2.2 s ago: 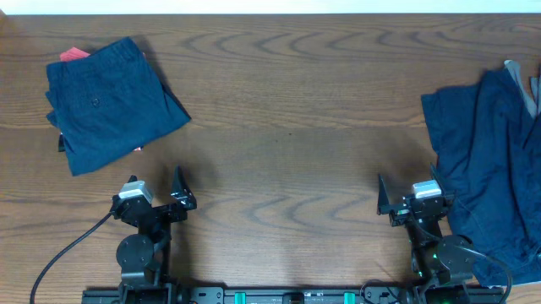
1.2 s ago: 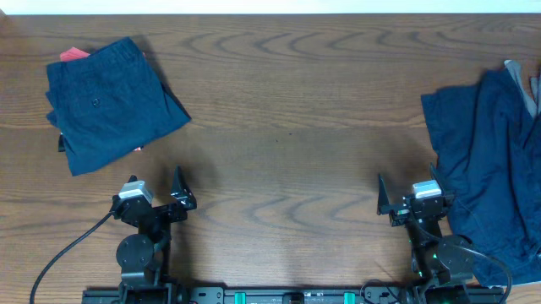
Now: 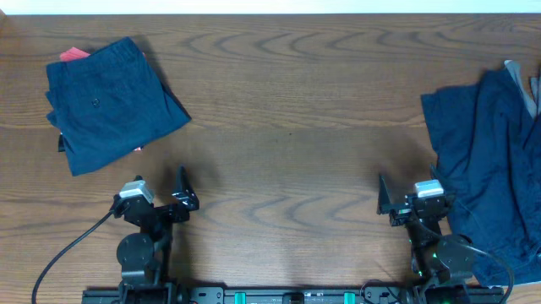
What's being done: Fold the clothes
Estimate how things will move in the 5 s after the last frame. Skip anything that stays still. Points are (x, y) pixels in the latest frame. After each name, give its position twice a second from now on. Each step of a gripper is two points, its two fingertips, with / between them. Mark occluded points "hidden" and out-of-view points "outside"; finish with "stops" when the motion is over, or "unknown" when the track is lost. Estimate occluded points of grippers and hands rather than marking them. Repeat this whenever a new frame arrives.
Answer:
navy blue shorts: (494, 172) (494, 172) (494, 172) (494, 172) (497, 167) (492, 154) (463, 128) (396, 103) (374, 99) stops
gray shorts: (495, 173) (495, 173) (495, 173) (495, 173) (495, 173) (493, 171) (481, 160) (476, 154) stops
robot's left gripper: (141, 177)/(181, 169) (149, 177)/(188, 165) (153, 176)/(192, 161) (153, 177)/(192, 162) (153, 177)/(192, 162) (153, 177)/(192, 162) (153, 177)/(192, 162) (153, 177)/(192, 162) (155, 171)/(193, 154) (216, 142)/(249, 131) (244, 126)/(272, 115)
robot's right gripper: (381, 174)/(427, 165) (388, 162)/(435, 155) (404, 147)/(447, 145) (439, 162)/(461, 165) (465, 150)/(465, 150) (508, 73)/(508, 73) (467, 26)/(467, 26) (331, 21)/(332, 21) (344, 80)/(386, 83) (428, 121)/(472, 135) (437, 134)/(480, 151)

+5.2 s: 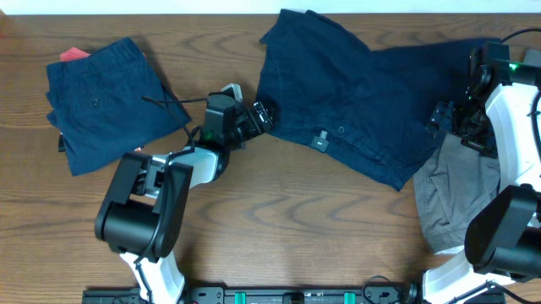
navy blue shorts: (370, 99) (370, 99) (311, 95) (280, 99) (249, 102) (249, 102) (249, 102) (253, 131) (248, 161) (246, 167) (246, 167)
robot's left gripper: (249, 120)/(273, 109) (263, 118)/(264, 117) (197, 72)/(197, 72) (181, 145)/(208, 119) (227, 204)/(259, 181) (249, 194)/(268, 177) (244, 194)/(259, 177) (232, 211)/(233, 210) (173, 224)/(174, 223) (171, 223)/(172, 222) (172, 218)/(173, 217)
robot's right gripper: (436, 135)/(480, 153) (436, 136)/(480, 154) (434, 134)/(477, 152) (425, 129)/(467, 147) (408, 121)/(438, 130) (404, 120)/(434, 129) (404, 119)/(435, 128) (406, 123)/(437, 132) (409, 125)/(421, 128) (413, 126)/(422, 129) (468, 130)/(480, 137)

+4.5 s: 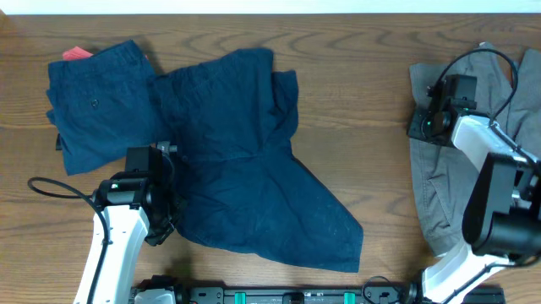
navy blue shorts: (246, 167) (246, 167) (246, 167) (246, 167) (246, 167) (246, 167) (255, 168) (264, 169) stops
gray shorts: (474, 154) (484, 155) (490, 164) stops
robot's left gripper: (171, 223)/(172, 222) (172, 218)/(173, 217) (172, 214)/(173, 213) (172, 214)/(173, 213) (172, 216)/(173, 214) (172, 216)/(173, 214) (172, 216)/(173, 215) (180, 212)/(181, 211) (174, 213)/(175, 211) stops
robot's right gripper: (413, 126)/(422, 129) (468, 130)/(480, 137) (462, 105)/(481, 116) (342, 103)/(364, 103) (299, 99)/(314, 100) (296, 87)/(300, 88) (292, 92)/(292, 92) (377, 93)/(377, 93) (392, 115)/(402, 118) (338, 93)/(355, 93) (348, 105)/(349, 104)

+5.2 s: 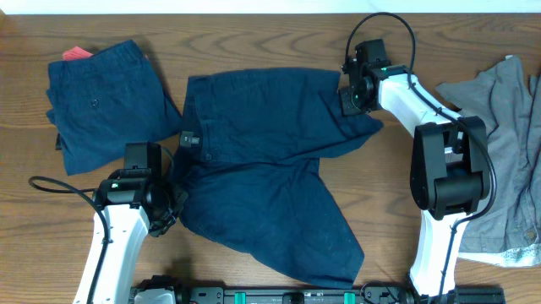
navy blue shorts: (269, 170) (283, 169) (287, 169) (287, 168) (299, 159) (306, 155) (306, 155) (307, 146) (311, 128) stops
robot's left gripper: (174, 211)/(175, 210) (175, 210)/(176, 209) (174, 209)/(175, 207) (176, 199)/(178, 198) (194, 171)/(197, 167) (197, 172)/(203, 166) (197, 179)/(203, 173) (205, 176)/(211, 171) (219, 166)/(225, 162) stops
robot's right gripper: (352, 107)/(352, 107) (411, 136)/(413, 137) (384, 99)/(387, 100) (355, 108)/(357, 108) (358, 79)/(363, 79) (370, 100)/(377, 101) (332, 156)/(338, 156) (331, 115)/(337, 115) (344, 115)/(360, 116) (382, 148)/(400, 156) (375, 225)/(395, 244)

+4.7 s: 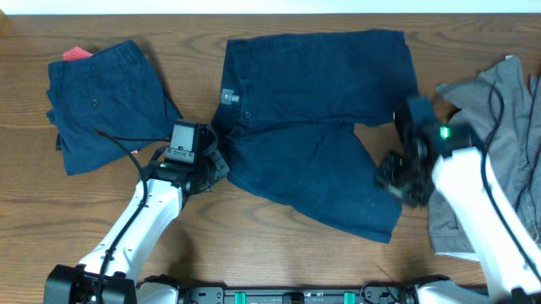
navy blue shorts: (311, 127) (311, 127) (308, 126) (299, 124) (309, 132) (324, 139) (324, 139) (321, 130) (310, 111) (306, 104) (306, 104)
robot's left gripper: (218, 168)/(225, 164) (218, 170)/(225, 166) (220, 176)/(220, 175) (207, 182)/(207, 182) (195, 157)/(195, 157) (229, 185)/(245, 177) (248, 188)/(260, 182) (251, 148)/(251, 148) (218, 135)/(237, 122) (226, 191)/(250, 175) (247, 205)/(272, 188)
robot's right gripper: (380, 188)/(396, 198) (370, 231)/(391, 253) (379, 236)/(379, 236) (414, 193)/(414, 193) (432, 118)/(432, 118) (426, 126)/(426, 126) (428, 131)/(428, 131) (428, 131)/(428, 131) (419, 123)/(419, 123) (415, 131)/(415, 131) (414, 132)/(414, 132)

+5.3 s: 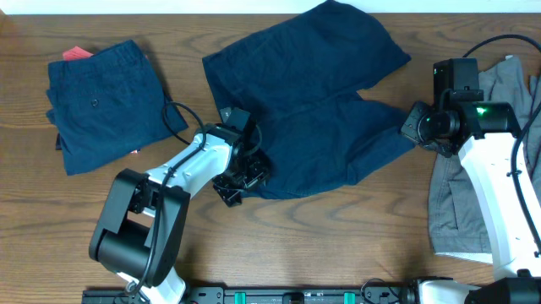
navy blue shorts: (306, 104) (303, 108) (297, 114) (294, 115) (290, 115) (283, 115) (280, 110) (280, 114) (294, 126) (303, 133) (304, 133)
robot's left gripper: (241, 201)/(264, 184) (247, 196)/(249, 195) (232, 206)/(234, 205) (203, 161)/(204, 161) (188, 125)/(189, 123) (181, 110)/(192, 95) (184, 152)/(196, 136) (186, 172)/(202, 155) (190, 172)/(215, 155) (194, 157)/(221, 142) (222, 159)/(222, 158)
robot's right gripper: (414, 132)/(414, 132) (415, 134)/(415, 134) (422, 138)/(422, 138) (414, 72)/(414, 72) (375, 61)/(375, 61) (346, 63)/(360, 64) (365, 126)/(370, 126) (375, 139)/(382, 140) (412, 160)/(419, 162) (414, 128)/(424, 131) (389, 126)/(395, 127)

